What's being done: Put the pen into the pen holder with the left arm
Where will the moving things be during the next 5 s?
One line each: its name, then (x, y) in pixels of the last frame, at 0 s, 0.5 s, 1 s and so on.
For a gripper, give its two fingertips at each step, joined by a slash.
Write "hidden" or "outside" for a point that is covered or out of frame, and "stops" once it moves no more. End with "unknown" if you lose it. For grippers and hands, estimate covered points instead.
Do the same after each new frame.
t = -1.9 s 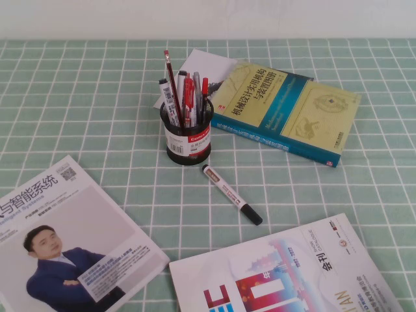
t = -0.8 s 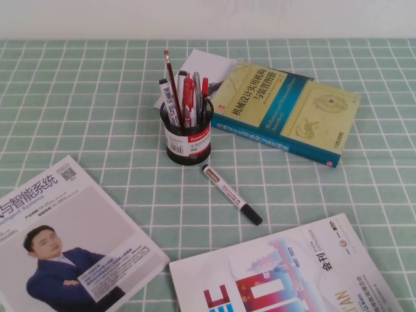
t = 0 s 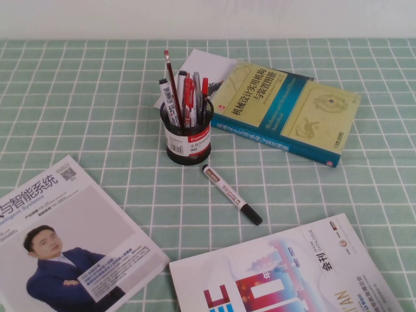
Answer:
white marker pen with black cap: (232, 194) (232, 194) (232, 194) (232, 194) (232, 194) (232, 194) (232, 194) (231, 195) (228, 198) (225, 201) (220, 201)
robot's left gripper: outside outside (33, 220)/(33, 220) (107, 205)/(107, 205) (219, 192)/(219, 192) (280, 209)/(280, 209) (271, 202)/(297, 205) (233, 185)/(256, 182) (228, 197)/(250, 193) (228, 199)/(243, 198) (229, 199)/(236, 200)

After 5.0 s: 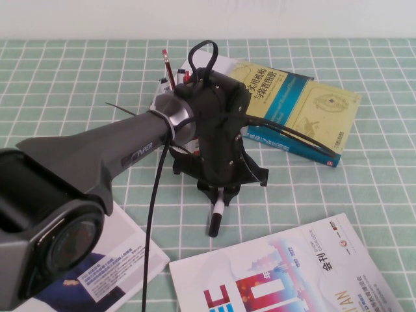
white marker pen with black cap: (220, 201) (258, 162) (219, 98) (186, 67) (184, 73) (186, 79) (189, 89) (191, 100) stops
robot's left gripper: (229, 199)/(236, 200) (266, 158)/(273, 160) (234, 81)/(241, 82) (190, 60)/(197, 60) (193, 72)/(199, 73) (194, 79)/(200, 80) (194, 84)/(202, 85) (179, 73)/(195, 74) (127, 82)/(127, 82) (84, 172)/(84, 172) (12, 192)/(12, 192)

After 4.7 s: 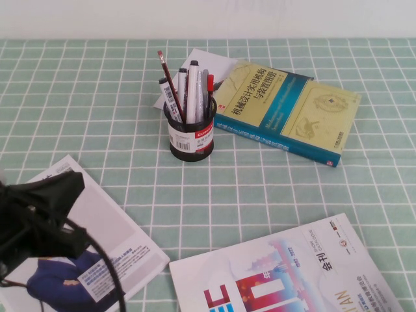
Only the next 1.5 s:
robot's left gripper: (82, 175)/(82, 175) outside outside outside

